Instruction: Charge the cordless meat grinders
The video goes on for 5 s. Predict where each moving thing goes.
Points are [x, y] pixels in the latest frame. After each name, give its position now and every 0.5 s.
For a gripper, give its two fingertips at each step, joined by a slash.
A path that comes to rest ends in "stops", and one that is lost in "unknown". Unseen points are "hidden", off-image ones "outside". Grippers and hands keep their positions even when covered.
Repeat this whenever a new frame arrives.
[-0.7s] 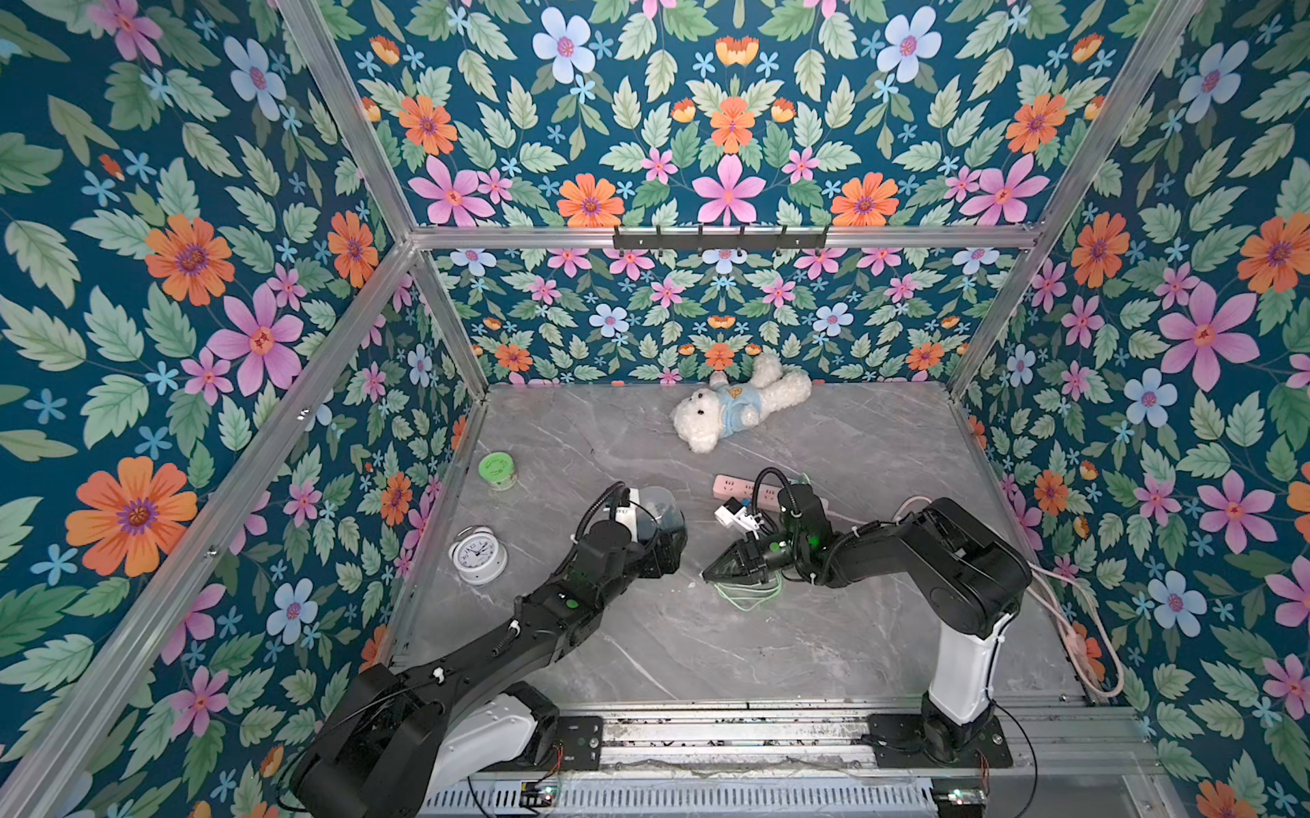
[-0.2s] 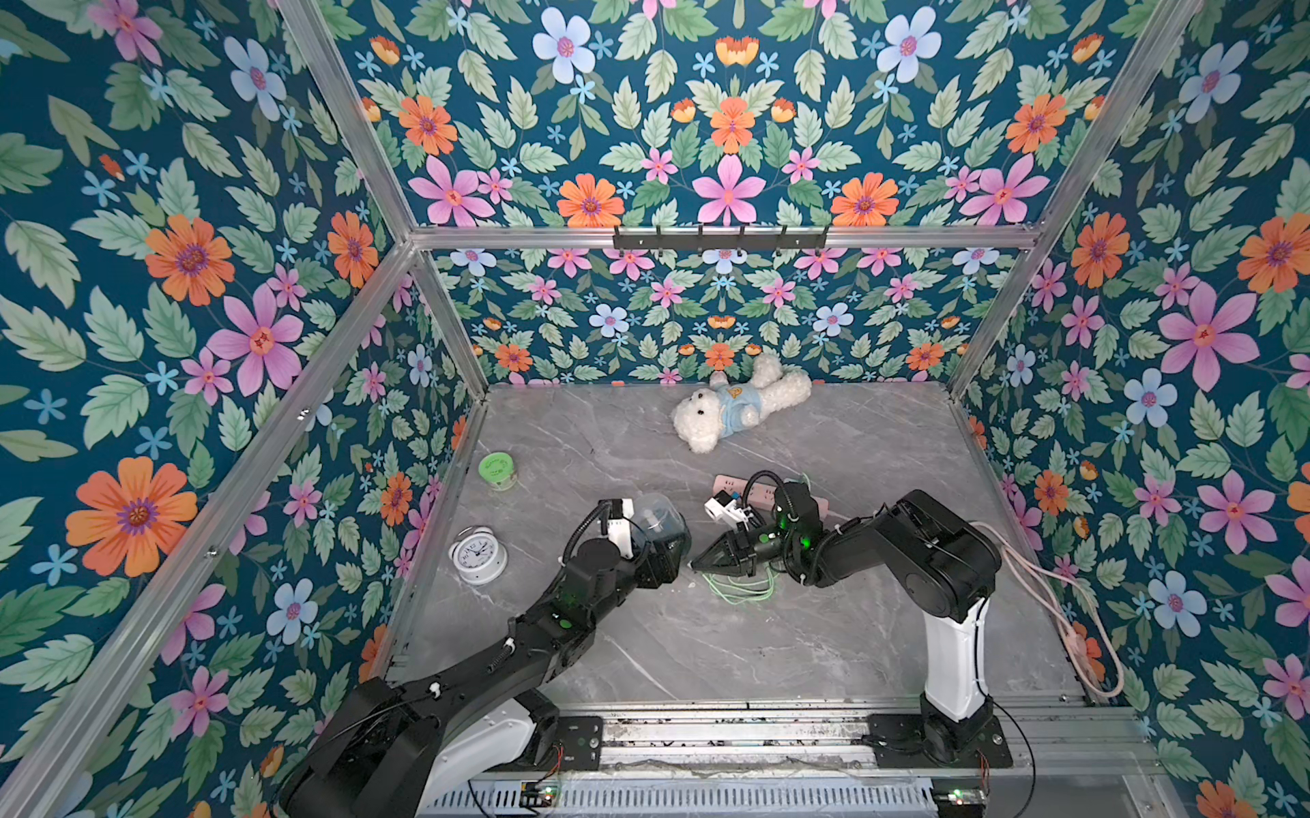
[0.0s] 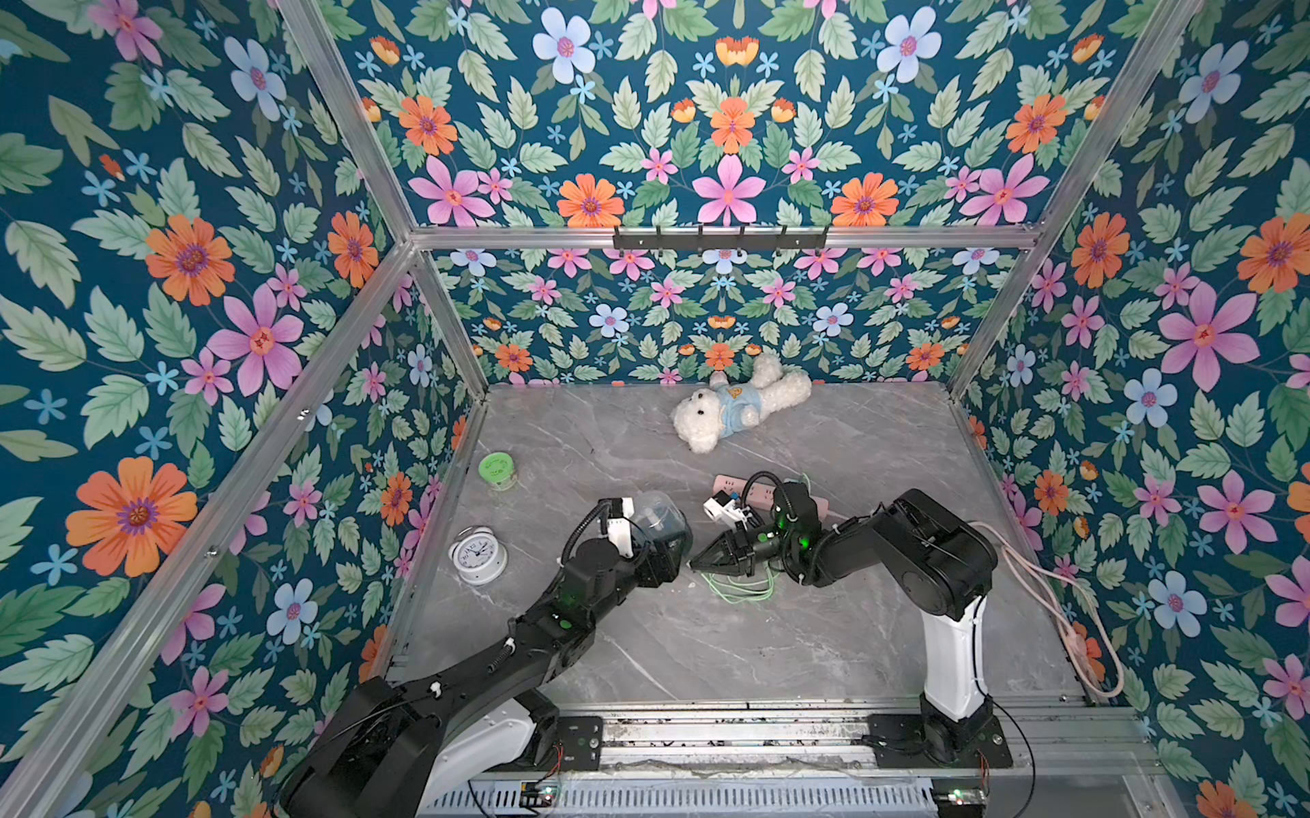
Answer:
blue-grey cordless meat grinder: [657, 530] [657, 528] [657, 527] [659, 526] [657, 527] [655, 524] [658, 525] [660, 528] [663, 531] [661, 549] [659, 567]
robot's left gripper: [647, 535]/[682, 534] [647, 533]/[682, 534] [648, 534]/[683, 535] [649, 534]/[685, 536] [648, 535]/[685, 537] [644, 533]/[682, 533] [647, 533]/[685, 534] [648, 536]/[687, 537] [650, 535]/[689, 537] [640, 555]/[682, 556] [630, 567]/[679, 569]
robot's right gripper: [692, 565]/[692, 566] [693, 563]/[693, 564] [694, 560]/[694, 561] [694, 559]/[694, 560] [692, 556]/[693, 557] [685, 552]/[685, 553] [691, 548]/[692, 549] [687, 551]/[687, 552] [692, 547]/[696, 552] [716, 545]/[722, 550] [727, 542]/[735, 549]

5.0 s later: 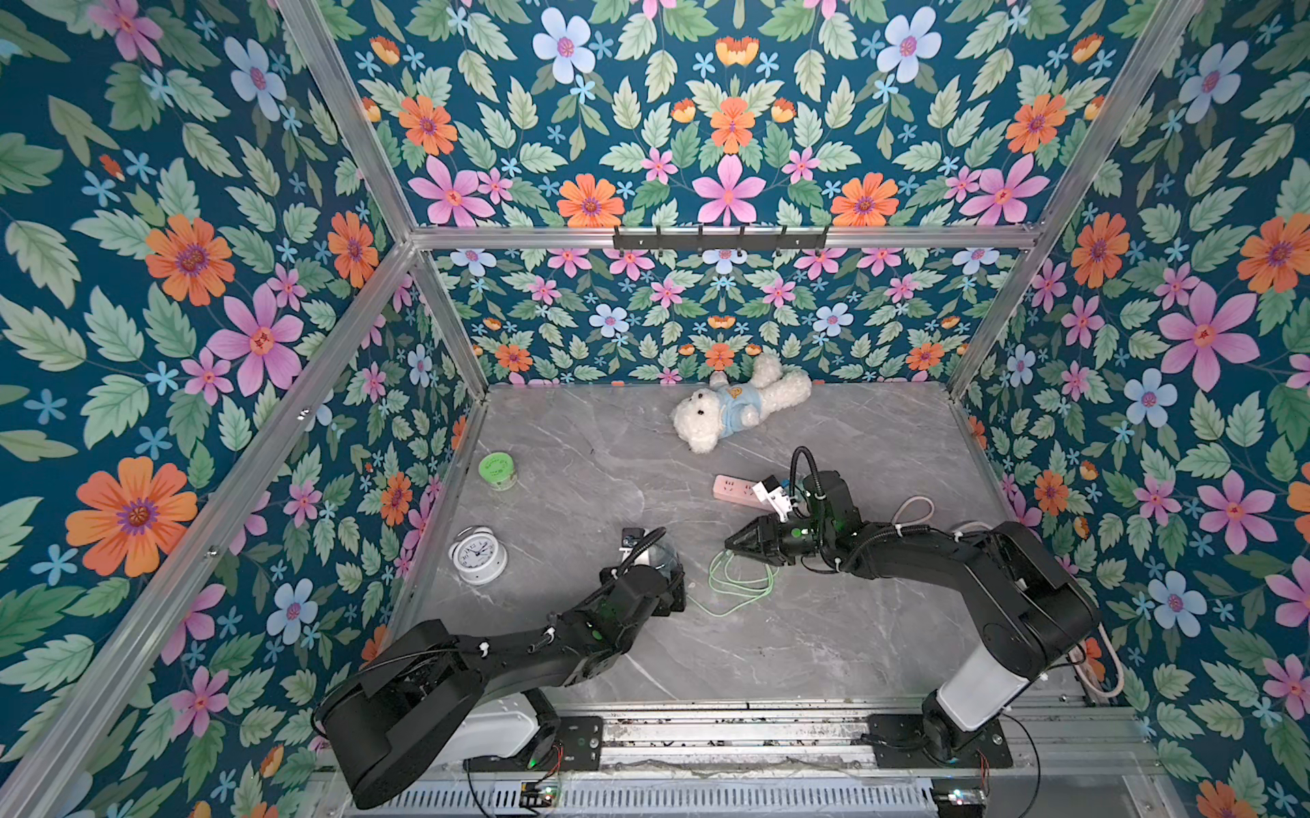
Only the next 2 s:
robot's left gripper: [630, 567]/[678, 568] [628, 557]/[677, 559] [565, 518]/[618, 507] [505, 508]/[554, 491] [505, 522]/[554, 509]
robot's right gripper: [726, 543]/[734, 549] [745, 535]/[774, 544] [806, 513]/[844, 522] [874, 513]/[921, 526] [891, 510]/[941, 524]

